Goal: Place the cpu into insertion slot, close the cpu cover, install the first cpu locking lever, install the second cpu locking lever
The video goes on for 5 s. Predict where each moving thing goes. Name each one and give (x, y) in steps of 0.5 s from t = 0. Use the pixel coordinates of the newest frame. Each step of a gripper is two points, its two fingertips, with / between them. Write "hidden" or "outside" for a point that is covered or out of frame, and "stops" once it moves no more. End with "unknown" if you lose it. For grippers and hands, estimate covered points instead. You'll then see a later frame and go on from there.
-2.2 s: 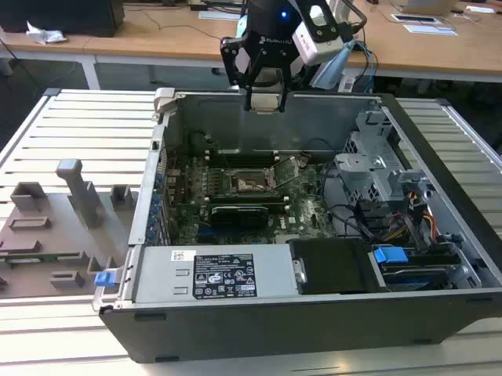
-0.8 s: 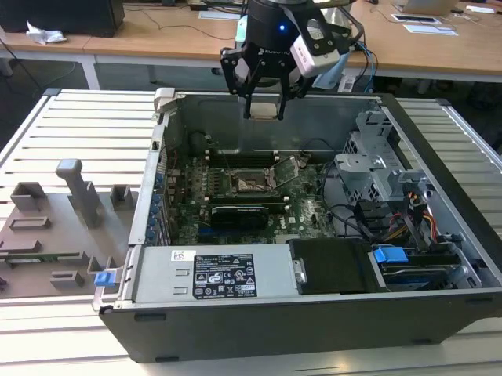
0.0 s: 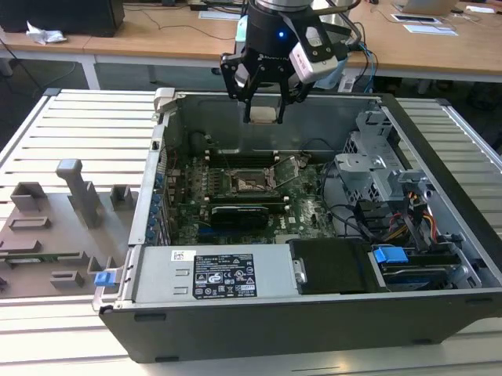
silver square CPU: (263, 115) (263, 117) (262, 120) (262, 122) (262, 125) (261, 127) (261, 130) (260, 132) (260, 134) (260, 137) (260, 139)
gripper: (276, 122)/(248, 121) (275, 124)/(248, 123) (275, 126)/(248, 125) (275, 129)/(248, 128) (274, 131)/(248, 130) (274, 134)/(248, 133) (274, 136)/(247, 135) (273, 138)/(247, 137) (273, 141)/(247, 140) (273, 142)/(247, 141) (272, 145)/(247, 144)

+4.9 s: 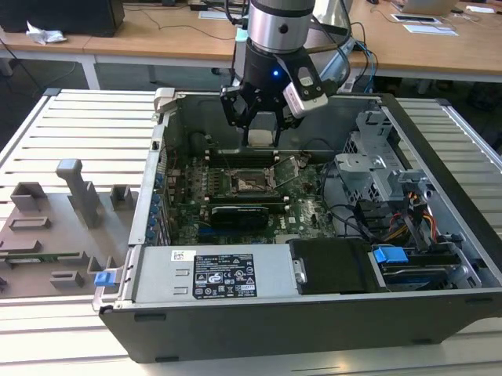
silver square CPU: (260, 139) (259, 140) (259, 142) (259, 143) (259, 145) (258, 146) (258, 148) (258, 150) (257, 153) (257, 156) (257, 158)
gripper: (273, 144)/(247, 143) (272, 146)/(247, 145) (272, 148)/(247, 147) (272, 149)/(246, 148) (272, 151)/(246, 150) (271, 150)/(246, 149) (270, 152)/(246, 152) (270, 155)/(245, 154) (269, 158)/(245, 157) (269, 161)/(245, 160) (268, 164)/(245, 164)

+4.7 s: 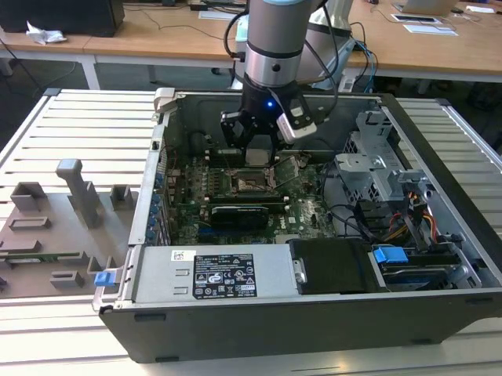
gripper: (269, 163)/(245, 162) (268, 165)/(245, 164) (268, 165)/(245, 164) (269, 166)/(246, 164) (269, 167)/(246, 163) (270, 168)/(247, 163) (270, 169)/(248, 163) (270, 171)/(248, 163) stops

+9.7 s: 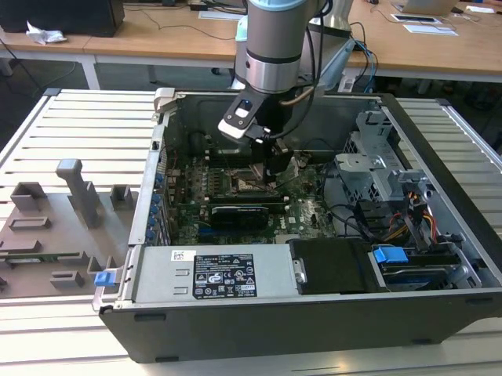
silver square CPU: (263, 170) (263, 170) (263, 171) (263, 171) (263, 172) (263, 172) (264, 172) (258, 172) (252, 171) (249, 171) (247, 171)
gripper: (268, 181)/(258, 166) (267, 182)/(258, 167) (266, 182)/(258, 167) (266, 183)/(259, 167) (266, 183)/(259, 167) (265, 183)/(260, 168) (265, 184)/(260, 168) (261, 182)/(256, 167) (253, 182)/(249, 166) (248, 182)/(243, 166) (246, 182)/(242, 167)

